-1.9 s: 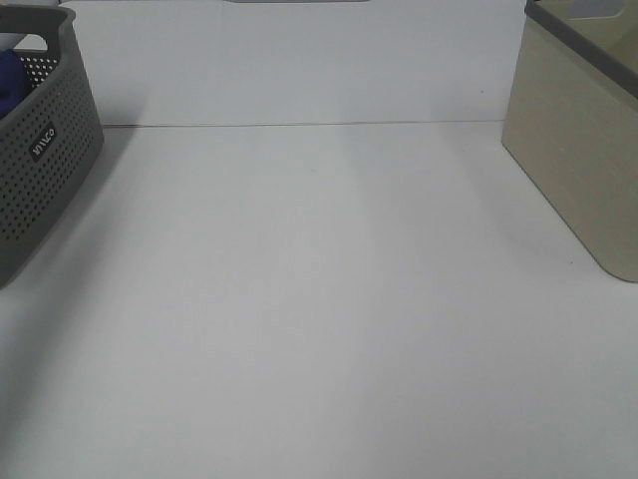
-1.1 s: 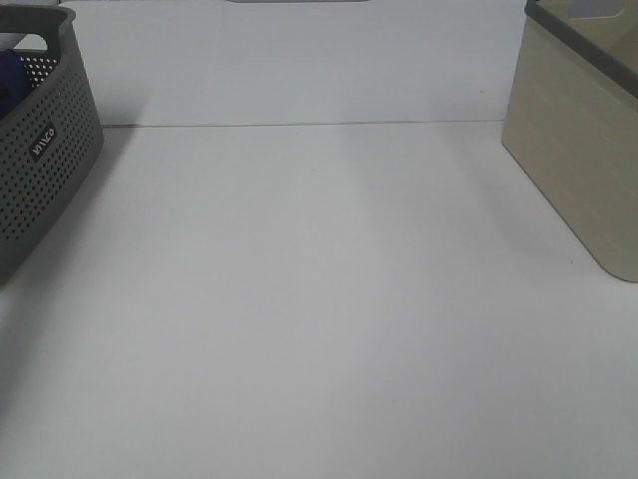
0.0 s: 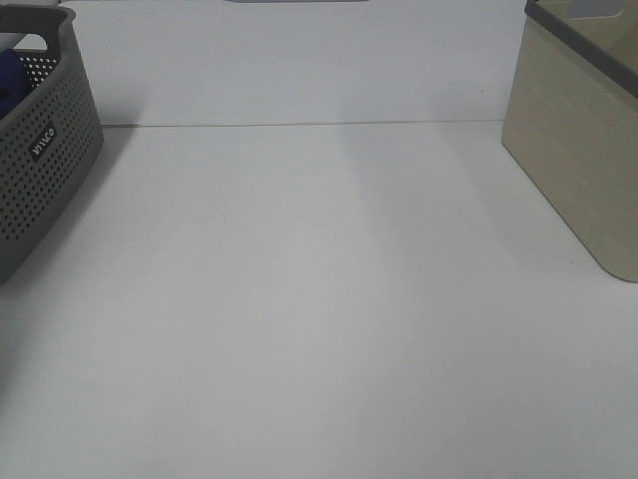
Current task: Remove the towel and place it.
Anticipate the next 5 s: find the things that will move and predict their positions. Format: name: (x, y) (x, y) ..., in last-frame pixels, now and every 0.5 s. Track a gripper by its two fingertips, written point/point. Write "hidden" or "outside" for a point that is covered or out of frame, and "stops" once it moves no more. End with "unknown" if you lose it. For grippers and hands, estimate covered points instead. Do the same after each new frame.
blue towel: (11, 84) (11, 84) (11, 84) (10, 84) (16, 81) (29, 75) (41, 69) (66, 73) (98, 84) (123, 84) (128, 84)
right gripper: outside outside outside outside outside outside (482, 197)/(511, 134) (416, 168)/(441, 115) (305, 122)/(324, 83) (220, 96)/(236, 69) (177, 104)/(193, 85)

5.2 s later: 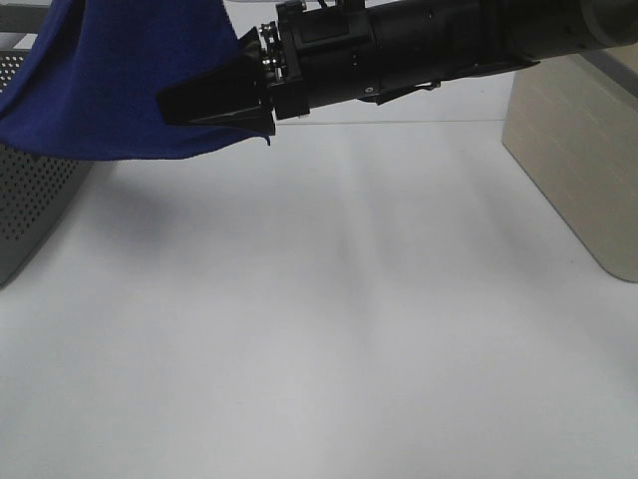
blue towel: (130, 84) (130, 82) (138, 82) (174, 63) (213, 59) (278, 92) (327, 90) (313, 84) (304, 78) (309, 73) (313, 68)
right gripper: (159, 107)/(175, 92) (190, 107)/(196, 98) (203, 106)/(207, 99) (282, 88)/(280, 80) (359, 22)/(355, 15) outside outside outside outside outside outside

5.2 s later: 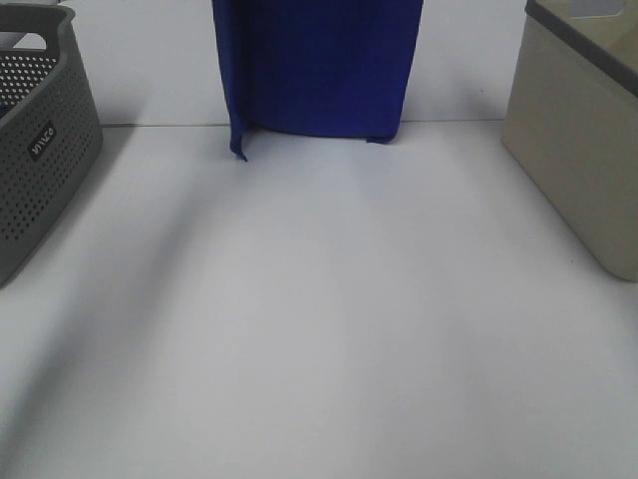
blue towel: (315, 66) (333, 71) (336, 75) (328, 80) (319, 87) (310, 94) (309, 109) (325, 174) (331, 263) (335, 314) (340, 344)
left gripper: outside outside outside outside outside outside outside (107, 139)/(117, 127) (122, 346)/(134, 335) outside outside
right gripper: outside outside outside outside outside outside outside (543, 150)/(534, 138) (590, 329)/(580, 317) outside outside

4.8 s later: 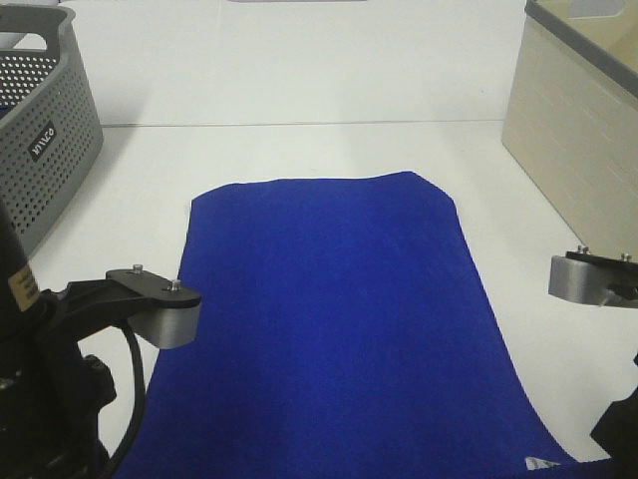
left gripper: outside outside outside outside outside outside (199, 461)/(231, 407) (125, 360)/(170, 329) (39, 244)/(100, 240) (80, 211)/(134, 206) (140, 191)/(184, 181)
right gripper: outside outside outside outside outside outside (528, 303)/(461, 306) (515, 245)/(452, 245) (500, 178)/(441, 175) (487, 167)/(433, 161) (475, 165)/(426, 155)

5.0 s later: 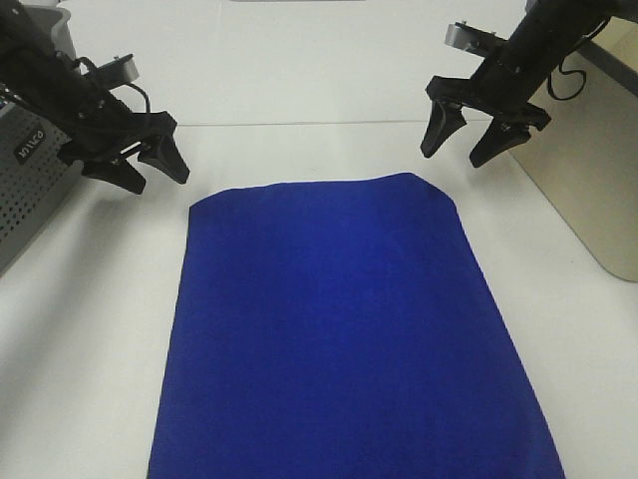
blue towel: (341, 344) (341, 344) (341, 344) (341, 344) (341, 344) (341, 344) (341, 344) (339, 344) (333, 336) (323, 319) (319, 310)
left gripper: (140, 191)/(184, 181) (168, 195)/(210, 185) (176, 198)/(218, 190) (177, 207)/(220, 199) (186, 207)/(230, 201) (214, 206)/(258, 201) (233, 204)/(260, 201) (239, 201)/(249, 199) (235, 179)/(240, 176) (231, 136)/(236, 133) (230, 117)/(235, 113)
right gripper: (475, 165)/(426, 155) (477, 181)/(429, 174) (480, 191)/(433, 186) (477, 196)/(431, 192) (473, 195)/(428, 191) (446, 192)/(404, 190) (423, 191)/(402, 192) (418, 193)/(411, 194) (417, 173)/(412, 173) (415, 132)/(410, 130) (415, 114)/(410, 112)

